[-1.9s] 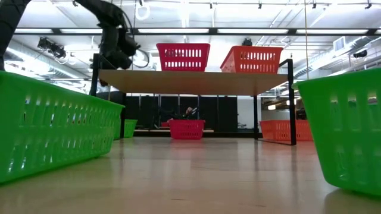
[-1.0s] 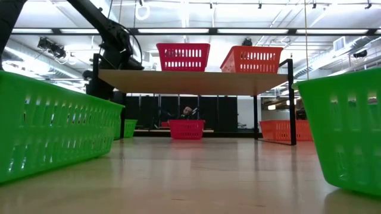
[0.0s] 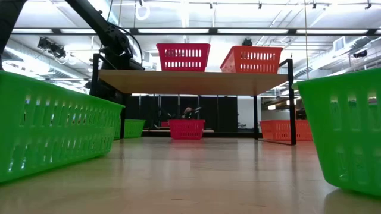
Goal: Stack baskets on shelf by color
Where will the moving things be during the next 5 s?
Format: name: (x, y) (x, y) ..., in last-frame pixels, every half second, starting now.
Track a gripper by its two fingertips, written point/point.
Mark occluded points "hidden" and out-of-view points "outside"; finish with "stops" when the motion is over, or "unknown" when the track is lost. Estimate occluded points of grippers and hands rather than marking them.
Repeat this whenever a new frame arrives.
green plastic basket: (126, 129) (126, 129) (126, 129) (126, 129) (122, 119) (119, 92) (126, 62) (140, 46) (150, 35) (148, 35) (137, 41)
robot's left gripper: (96, 117)/(96, 117) (108, 114)/(104, 114) (115, 117)/(108, 116) (107, 126)/(103, 125) (114, 116)/(114, 116) (123, 86)/(123, 86) (136, 55)/(137, 55) (160, 36)/(160, 36) (165, 26)/(166, 25) (166, 23)/(167, 22) (151, 29)/(152, 29)

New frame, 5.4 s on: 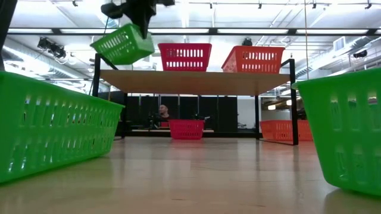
green plastic basket: (123, 45) (124, 45) (136, 51) (133, 53) (137, 59) stops
red plastic basket: (185, 58) (185, 58) (185, 58) (185, 58) (185, 58) (185, 58) (185, 58) (185, 58) (186, 58) (189, 58) (192, 59)
robot's left gripper: (142, 38)/(143, 38) (144, 37)/(147, 37) (148, 38)/(149, 37) (154, 46)/(156, 45) (155, 46)/(159, 45) (181, 28)/(185, 24) (180, 11)/(179, 4) (172, 30)/(168, 19) (186, 43)/(182, 33) (197, 57)/(194, 53) (207, 54)/(206, 52)
robot's right gripper: outside outside outside outside outside outside outside outside/(323, 2) outside/(315, 6) outside/(304, 4) outside/(304, 5)

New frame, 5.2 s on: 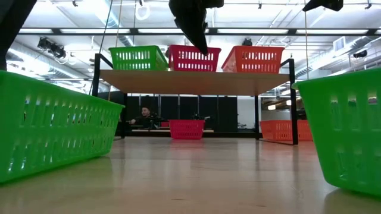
robot's left gripper: (205, 53)/(204, 51) (208, 8)/(210, 2) outside outside outside outside outside outside outside outside outside
robot's right gripper: outside/(304, 5) outside/(304, 4) outside outside outside outside outside outside outside outside outside

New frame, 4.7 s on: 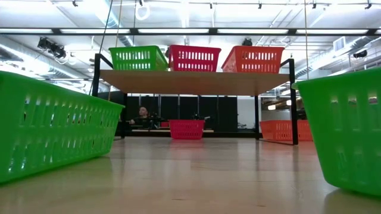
orange plastic basket: hidden (301, 12) (264, 7) (252, 20) (249, 35) (251, 45) (253, 55) stops
robot's right gripper: outside outside outside outside (257, 17)/(256, 17) (257, 23)/(256, 24) (257, 22)/(256, 26) (263, 4)/(261, 16) outside outside outside

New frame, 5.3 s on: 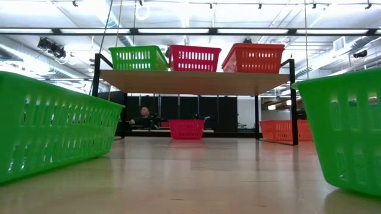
red plastic basket: hidden hidden hidden hidden hidden hidden (101, 4) (149, 8) (184, 18) (190, 30) (193, 38)
robot's left gripper: outside outside outside outside outside outside outside outside (175, 15)/(175, 15) (182, 32)/(182, 32) (184, 43)/(184, 42)

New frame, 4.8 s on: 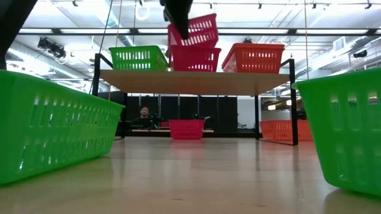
red plastic basket: (193, 36) (193, 42) (196, 49) (196, 53) stops
robot's left gripper: (184, 38)/(184, 37) (183, 44)/(183, 44) (183, 45)/(186, 41) outside outside outside outside outside outside outside (5, 69)/outside

